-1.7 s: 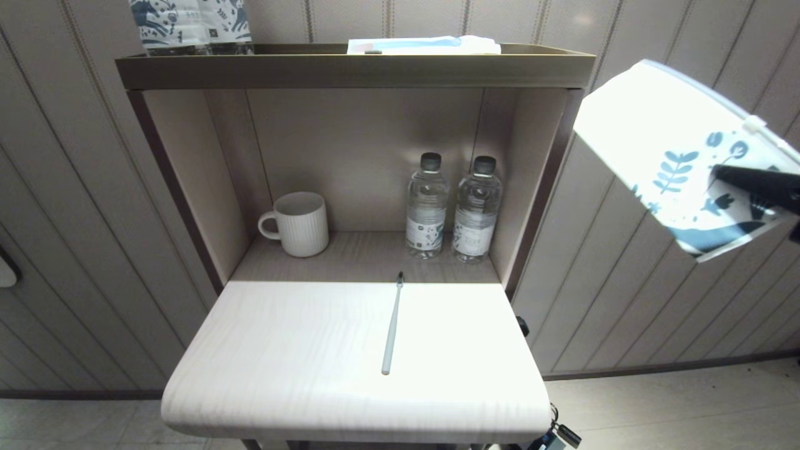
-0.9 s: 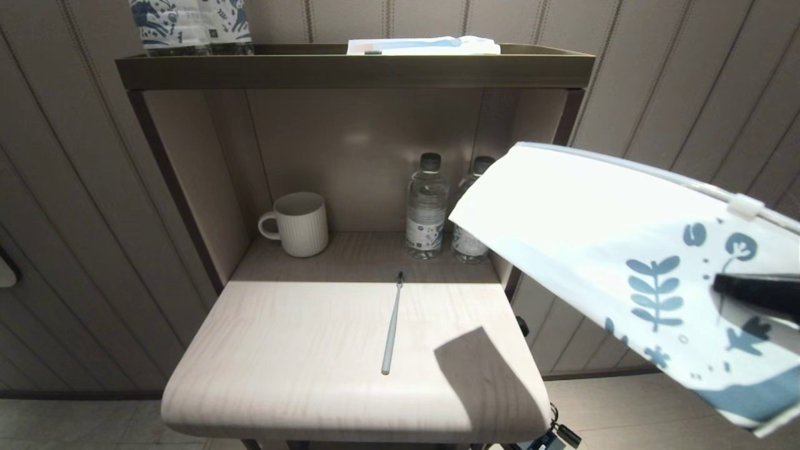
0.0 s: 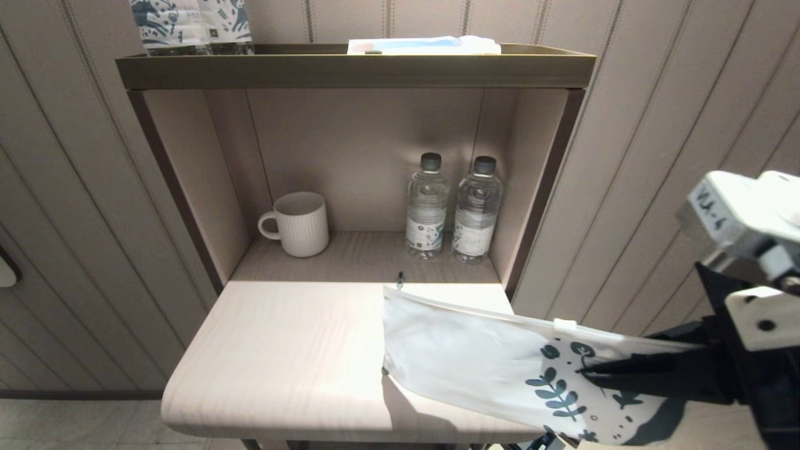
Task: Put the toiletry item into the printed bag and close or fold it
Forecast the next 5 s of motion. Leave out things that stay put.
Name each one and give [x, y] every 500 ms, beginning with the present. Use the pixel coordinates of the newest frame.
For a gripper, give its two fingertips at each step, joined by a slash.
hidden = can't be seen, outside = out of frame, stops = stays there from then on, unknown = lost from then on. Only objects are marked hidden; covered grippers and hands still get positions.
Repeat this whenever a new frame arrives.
white zip pouch with blue leaf print: [535, 370] [474, 343] [443, 339] [420, 342] [398, 344] [380, 343] [374, 341] [367, 340] [361, 335] stops
robot's left gripper: outside outside outside [206, 197]/[206, 198] [315, 211]/[315, 212] [370, 243]/[370, 244] [381, 251]/[380, 280] [379, 255]/[378, 310] [380, 249]/[384, 305] stops
robot's right gripper: [578, 368]/[578, 364] [507, 334]/[507, 330] [484, 347]/[484, 344] [469, 331]/[470, 327] [434, 337]/[435, 333] [418, 334]/[418, 330] [415, 333]/[415, 329] [406, 326]/[406, 323] [397, 323]/[398, 320] stops

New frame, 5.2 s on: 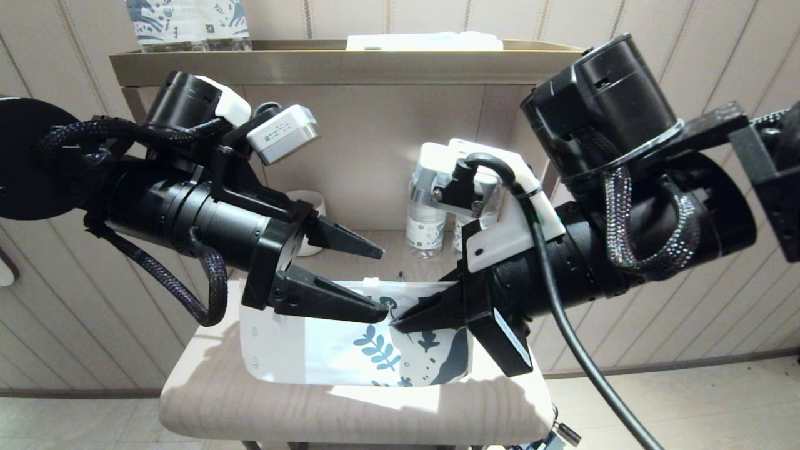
white zip pouch with blue leaf print: [354, 334] [348, 331] [347, 333] [346, 335] [348, 334] [349, 333] [368, 330] [397, 324] [442, 317] [485, 322] [476, 320]
robot's left gripper: [380, 247]/[387, 305] [379, 246]/[386, 306] [380, 243]/[389, 300] [385, 246]/[388, 306] [383, 259]/[386, 281] [385, 269]/[386, 272] [379, 267]/[379, 270] [374, 265]/[374, 267] stops
robot's right gripper: [392, 321]/[392, 318] [387, 319]/[387, 315] [386, 323]/[387, 320] [386, 323]/[387, 320] [387, 321]/[388, 317] [387, 323]/[388, 320] [410, 326]/[411, 323] [447, 309]/[447, 306] [501, 298]/[501, 295] [555, 307]/[555, 304] [576, 314]/[576, 311]

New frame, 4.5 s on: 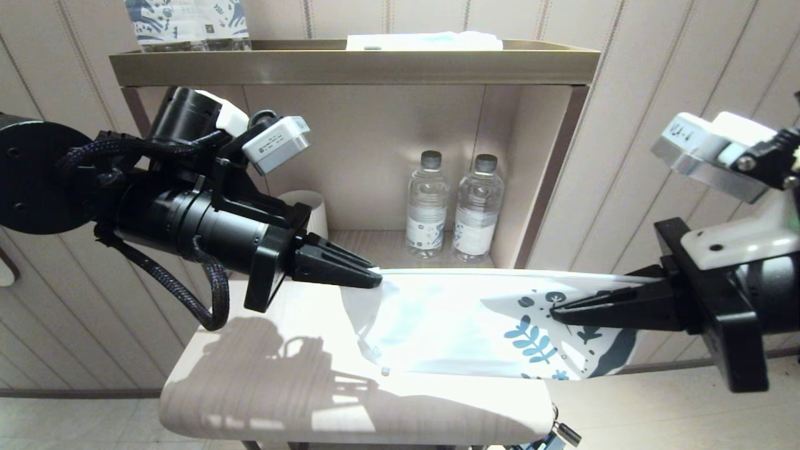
white zip pouch with blue leaf print: [488, 323] [475, 320] [463, 318] [444, 315] [421, 312] [423, 310] stops
robot's right gripper: [558, 307]/[557, 304] [576, 314]/[575, 311] [526, 303]/[526, 300] [494, 314]/[494, 312] [452, 316]/[453, 313] [455, 310]/[456, 307] [459, 312]/[460, 310] stops

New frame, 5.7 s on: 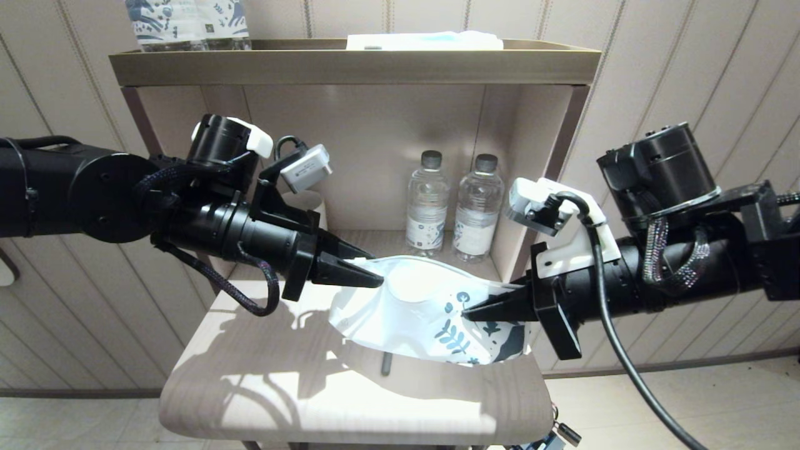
white zip pouch with blue leaf print: [428, 310] [431, 309] [434, 309] [445, 304] [439, 308] [421, 306] [414, 307] [405, 302] stops
robot's left gripper: [376, 257]/[381, 272] [371, 248]/[380, 283] [345, 220]/[354, 255] [343, 220]/[348, 253] [347, 227]/[344, 263] [353, 239]/[347, 286] [351, 248]/[340, 308] [354, 249]/[342, 310] [351, 269]/[349, 278] [351, 275]/[350, 276] [353, 277]/[353, 278]
robot's right gripper: [465, 310]/[466, 308] [471, 305]/[471, 303] [479, 305]/[479, 303] [491, 301]/[491, 298] [485, 308]/[485, 306] [469, 302]/[469, 299] [463, 303]/[464, 300] [455, 298]/[455, 295] [453, 300]/[454, 297] [452, 302]/[452, 299] [443, 308]/[444, 305]

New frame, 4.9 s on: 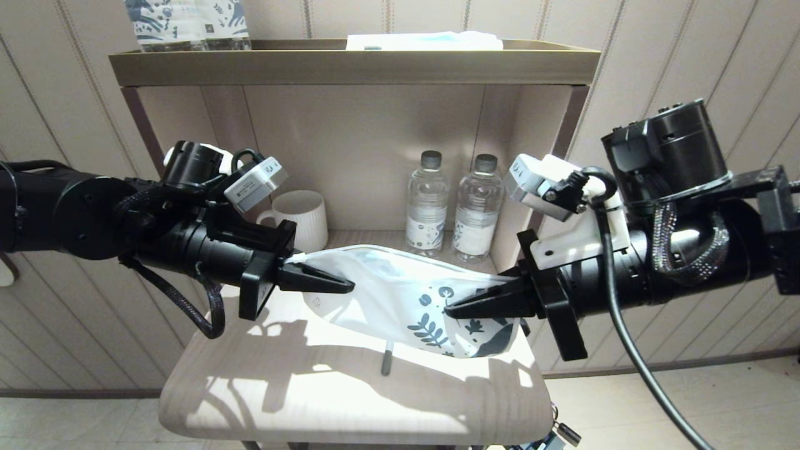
white zip pouch with blue leaf print: [402, 301] [390, 299] [395, 309] [397, 304] [368, 278] [314, 258] [274, 248] [234, 237] [213, 233] stops
robot's left gripper: [353, 276]/[352, 278] [355, 279]/[355, 280] [357, 280]/[356, 281] [350, 272]/[350, 273] [325, 261]/[325, 263] [263, 244]/[264, 245] [216, 230]/[217, 230] [185, 221]/[186, 221] [178, 225]/[180, 226] stops
robot's right gripper: [447, 306]/[447, 304] [418, 307]/[418, 304] [416, 332]/[422, 292] [447, 341]/[454, 283] [510, 348]/[515, 285] [454, 324]/[499, 281] [404, 324]/[443, 300] [380, 321]/[435, 296] [360, 338]/[420, 313] [361, 339]/[417, 316] [386, 332]/[397, 328]

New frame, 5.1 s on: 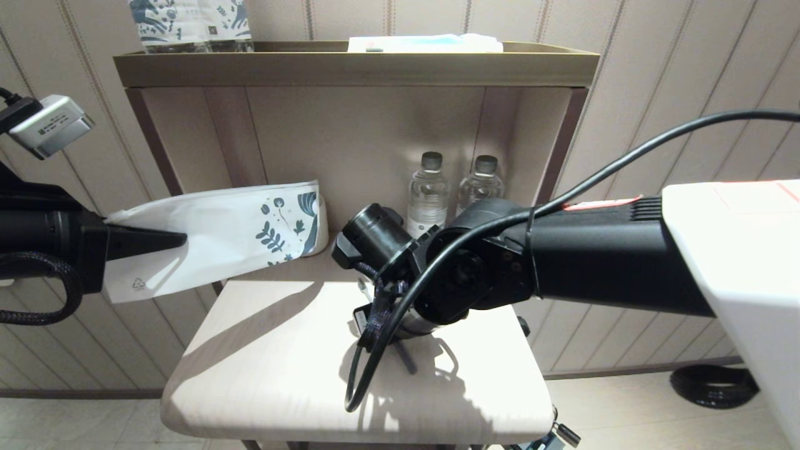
white zip pouch with blue leaf print: [214, 238] [258, 256] [330, 336] [385, 327] [408, 269] [398, 288] [388, 292] [388, 292] [388, 291] [391, 292] [396, 292]
grey toothbrush: [388, 326] [429, 307] [554, 286] [571, 276] [560, 279] [557, 301] [547, 320] [541, 330] [535, 319] [527, 315] [518, 305]
robot's left gripper: [181, 230]/[182, 231] [205, 233]/[206, 234] [287, 319]/[287, 321] [346, 301]/[346, 304] [369, 229]/[369, 231] [376, 269]/[376, 271] [374, 281]/[374, 283] stops
robot's right gripper: [391, 331]/[394, 329] [412, 315]/[415, 314] [546, 280]/[548, 278] [593, 288]/[594, 284] [552, 276]/[553, 272] [554, 301]/[555, 297] [541, 320]/[541, 316] [544, 336]/[545, 332] [532, 319]/[533, 316] [523, 316]/[523, 313] [515, 304]/[516, 301]

